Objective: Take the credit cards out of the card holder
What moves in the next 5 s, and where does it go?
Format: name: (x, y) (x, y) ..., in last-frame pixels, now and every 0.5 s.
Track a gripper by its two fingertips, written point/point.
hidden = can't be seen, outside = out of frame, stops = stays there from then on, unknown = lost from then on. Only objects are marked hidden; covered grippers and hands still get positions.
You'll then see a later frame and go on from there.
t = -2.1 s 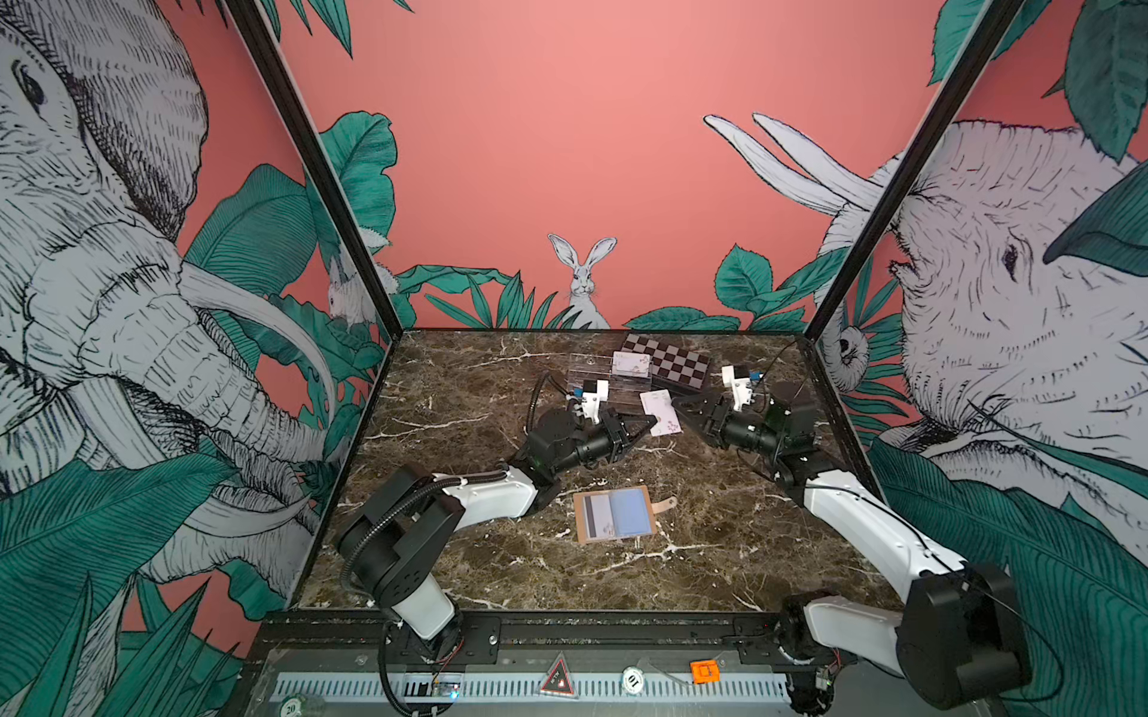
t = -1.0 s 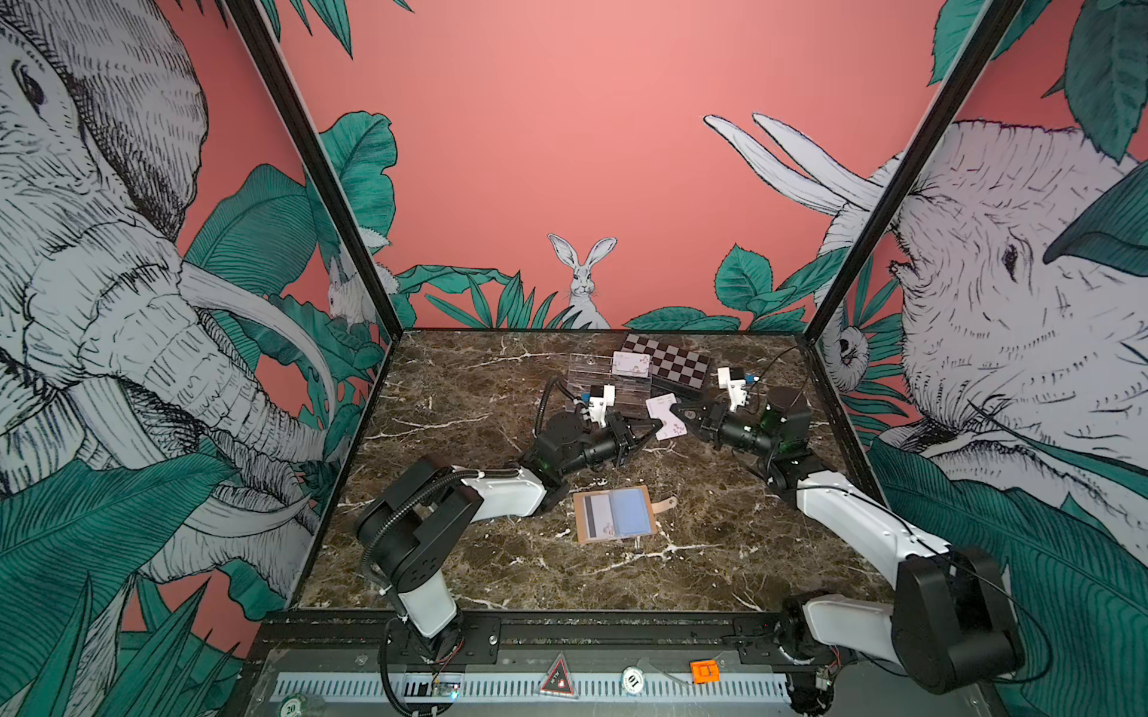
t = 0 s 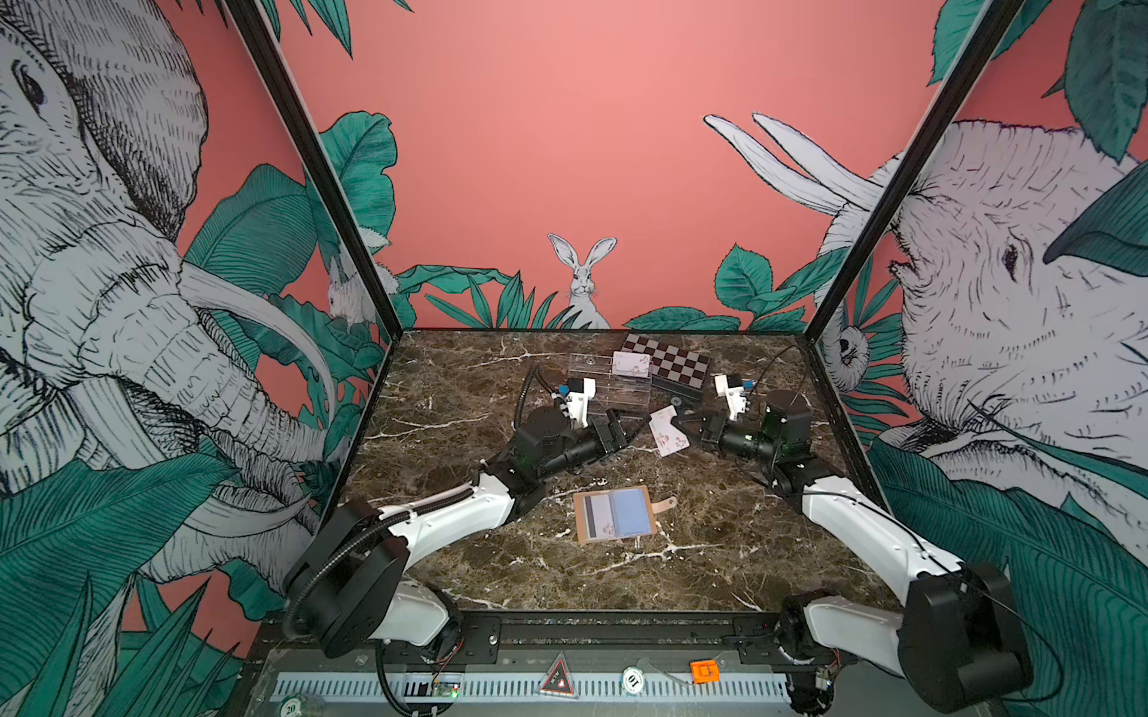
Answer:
pale pink credit card: (669, 430) (671, 441) (673, 439) (674, 437) (676, 436) (677, 436) (678, 437) (672, 430) (657, 411) (646, 387) (641, 365)
robot's left gripper: (630, 429)/(649, 416) (584, 427)/(618, 425) (546, 424)/(587, 434) (532, 430)/(574, 446) (532, 437)/(574, 453) (532, 437)/(575, 452) (530, 436)/(573, 451) (533, 438)/(576, 452) (544, 443)/(586, 456) (561, 441)/(601, 454) (568, 446)/(608, 458)
robot's right gripper: (672, 421)/(672, 421) (674, 431)/(675, 431) (680, 427)/(681, 427) (680, 431)/(681, 430) (674, 427)/(675, 426) (683, 428)/(683, 427) (678, 433)/(679, 431) (670, 428)/(671, 426) (652, 409)/(652, 408) (642, 379)/(643, 378) (636, 356)/(636, 355)

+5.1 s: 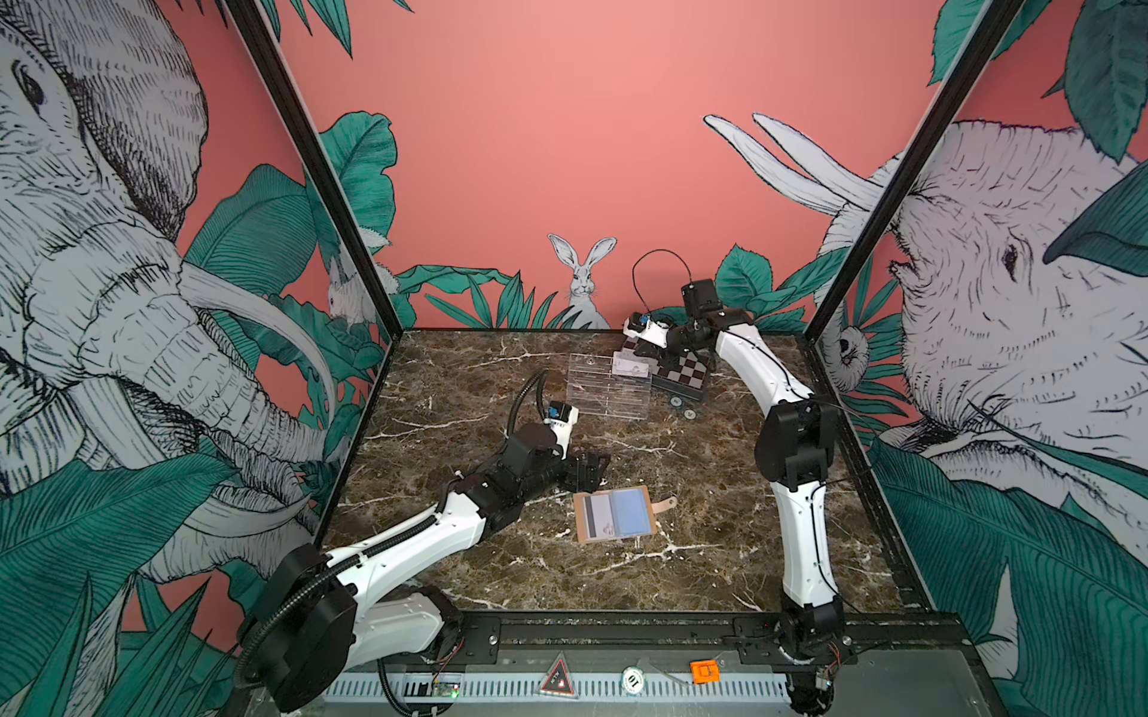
robot's right gripper: (635, 353)/(635, 352) (631, 349)/(632, 348) (628, 356)/(629, 354) (623, 359)/(623, 357) (625, 358)/(625, 357) (627, 358)/(627, 356) (631, 357)/(631, 356) (629, 359)/(629, 357) (627, 355)/(628, 346) (628, 353)/(630, 340) (629, 345)/(639, 321)

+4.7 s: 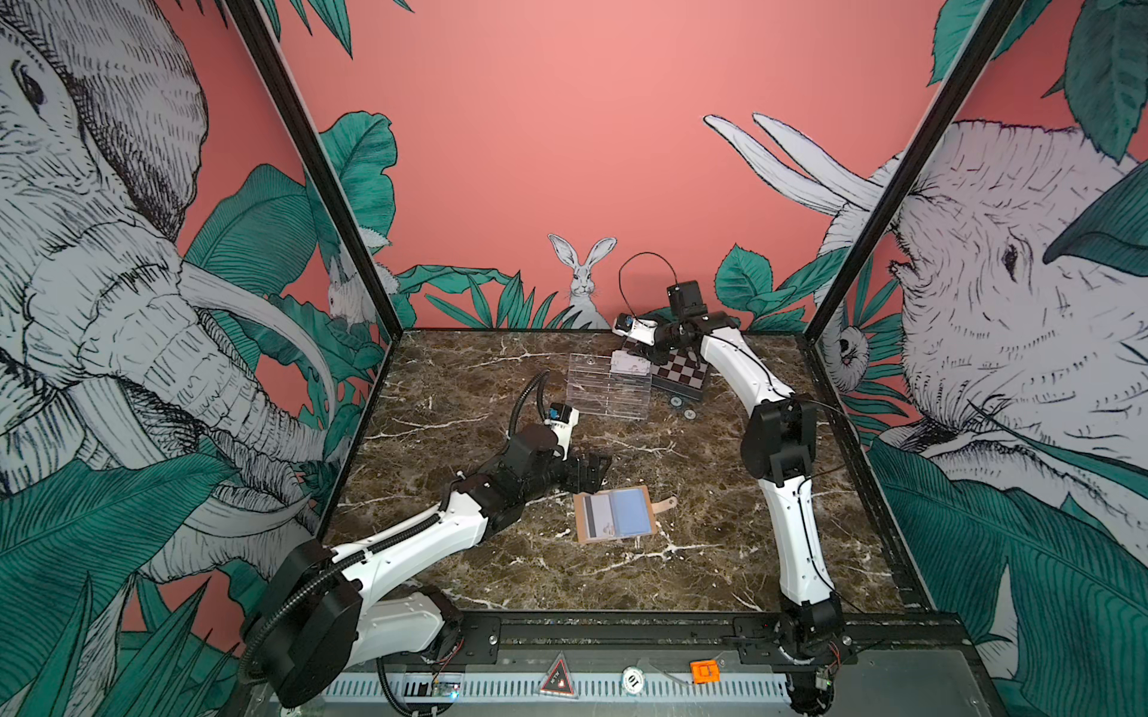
robot's left gripper: (571, 450)/(610, 460) (555, 458)/(594, 461) (546, 487)/(576, 476) (562, 508)/(585, 491) (567, 519)/(588, 502) (573, 525)/(592, 510) (578, 526)/(593, 514) (581, 526)/(588, 520) stops
robot's right gripper: (628, 352)/(631, 337) (637, 329)/(655, 303) (678, 320)/(714, 304) (674, 390)/(699, 391) (638, 459)/(655, 462) (632, 490)/(638, 491) (633, 506)/(636, 507) (630, 505)/(632, 506) (629, 505)/(632, 506) (628, 504)/(632, 505) (639, 502)/(646, 504)

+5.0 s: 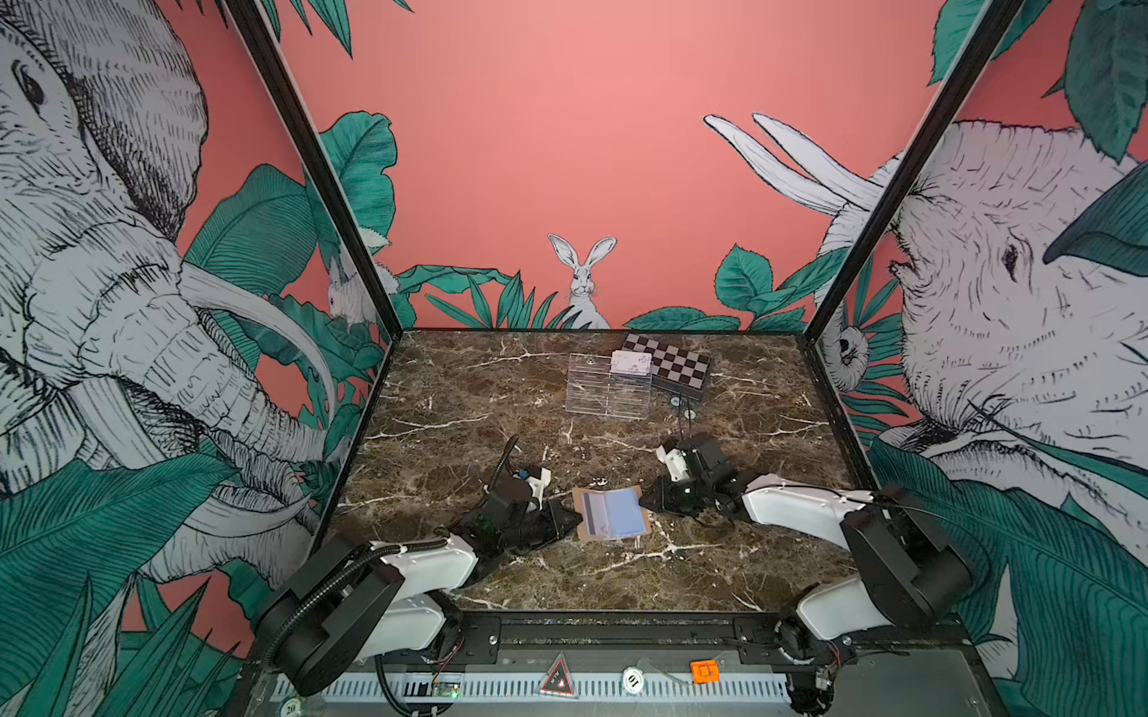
pale pink credit card: (597, 513) (600, 511) (602, 509) (605, 507) (622, 507) stops
robot's left gripper: (581, 520)/(582, 519) (583, 516)/(584, 516) (589, 515)/(589, 515) (605, 507)/(606, 506) (619, 506)/(620, 505) (619, 506)/(619, 506) (602, 510)/(604, 510) (563, 526)/(586, 520) (572, 503)/(592, 497) (596, 510)/(609, 504) (596, 521)/(607, 514)

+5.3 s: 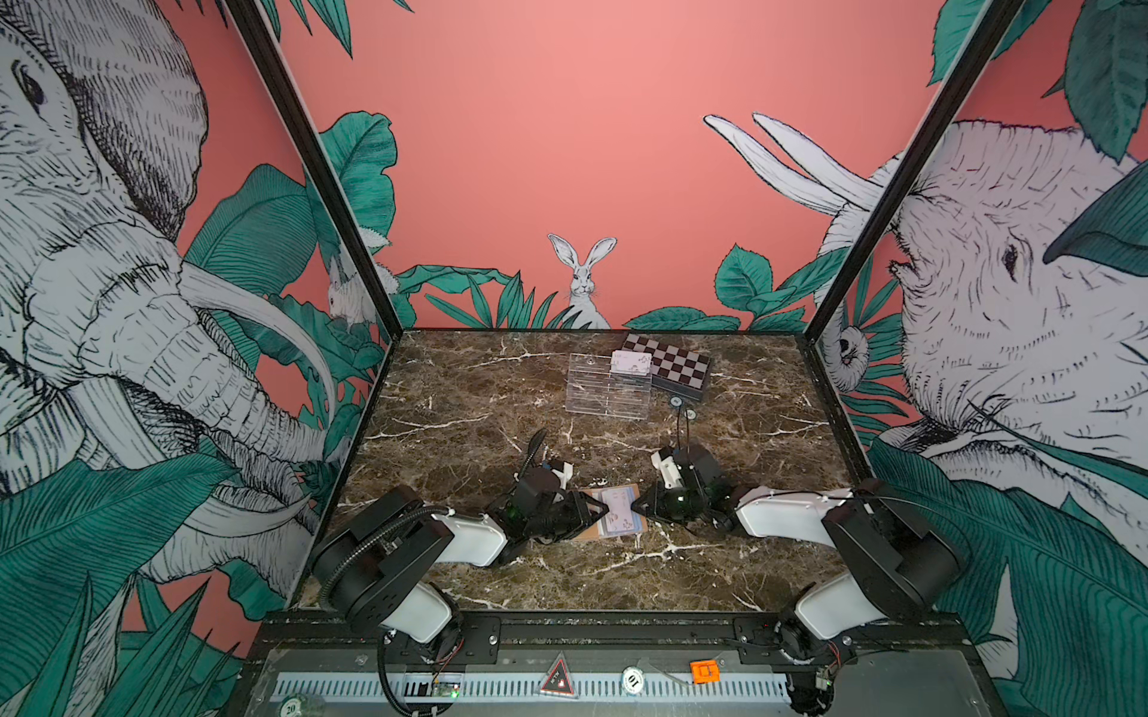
pale pink credit card: (617, 513) (614, 513) (610, 513) (606, 514) (603, 514) (601, 513) (585, 500) (581, 477) (613, 435) (631, 416) (635, 415)
robot's left gripper: (599, 517)/(609, 511) (600, 520)/(606, 515) (603, 517)/(604, 516) (597, 518)/(598, 517) (592, 523)/(599, 518) (598, 519)/(598, 518) (581, 508)/(582, 507) (574, 482)/(575, 482) (607, 443)/(608, 442) (624, 422)/(624, 422) (631, 421)/(631, 421)
robot's right gripper: (631, 507)/(633, 508) (627, 511)/(629, 511) (626, 511)/(628, 511) (626, 512)/(627, 512) (626, 512)/(627, 512) (626, 512)/(627, 512) (627, 513)/(629, 514) (616, 467)/(637, 472) (650, 418)/(670, 429) (646, 399)/(658, 412) (645, 402)/(649, 410)

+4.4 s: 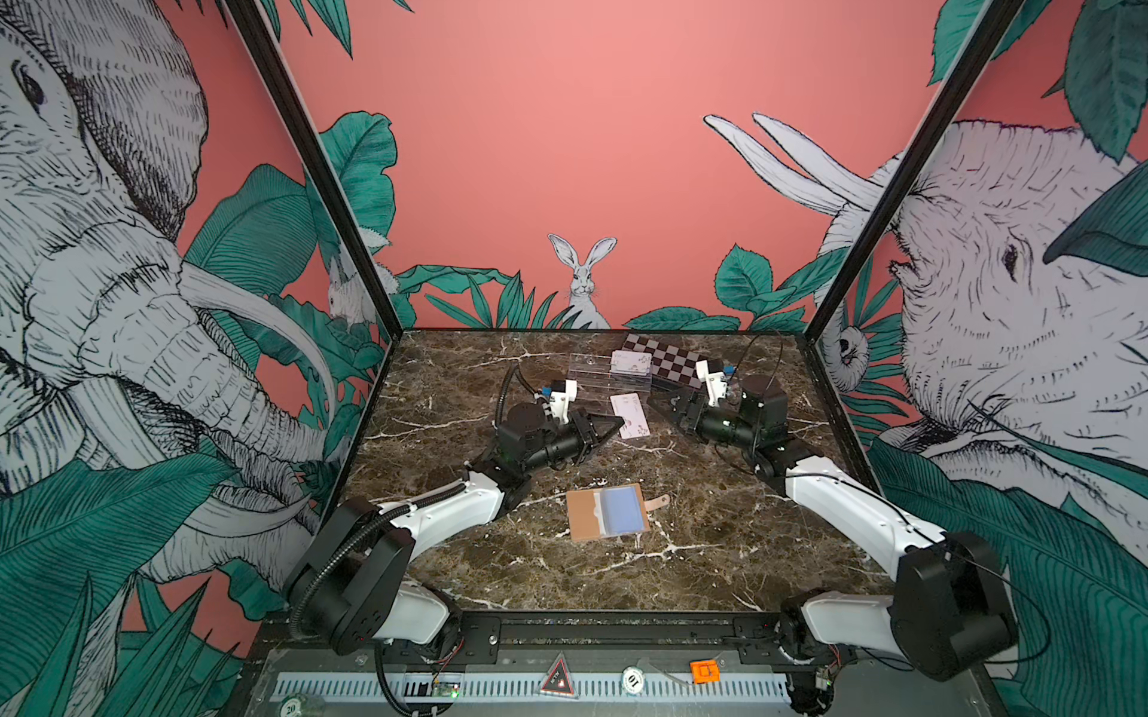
pale pink credit card: (630, 416) (634, 415) (639, 415) (644, 414) (645, 416) (647, 420) (654, 430) (661, 431) (663, 420) (666, 396) (659, 370)
robot's left gripper: (623, 422)/(623, 422) (630, 420)/(630, 419) (633, 422)/(633, 421) (636, 422)/(637, 421) (642, 420)/(643, 419) (639, 428)/(646, 414) (605, 423)/(625, 410) (558, 401)/(596, 402) (529, 397)/(572, 406) (522, 406)/(566, 421) (523, 420)/(567, 434)
robot's right gripper: (648, 401)/(661, 413) (644, 400)/(650, 410) (644, 405)/(646, 410) (644, 408)/(644, 409) (650, 407)/(650, 408) (647, 414)/(647, 415) (654, 422)/(655, 423) (661, 427)/(662, 426) (663, 415)/(664, 414) (665, 394)/(666, 393) (657, 366)/(658, 365)

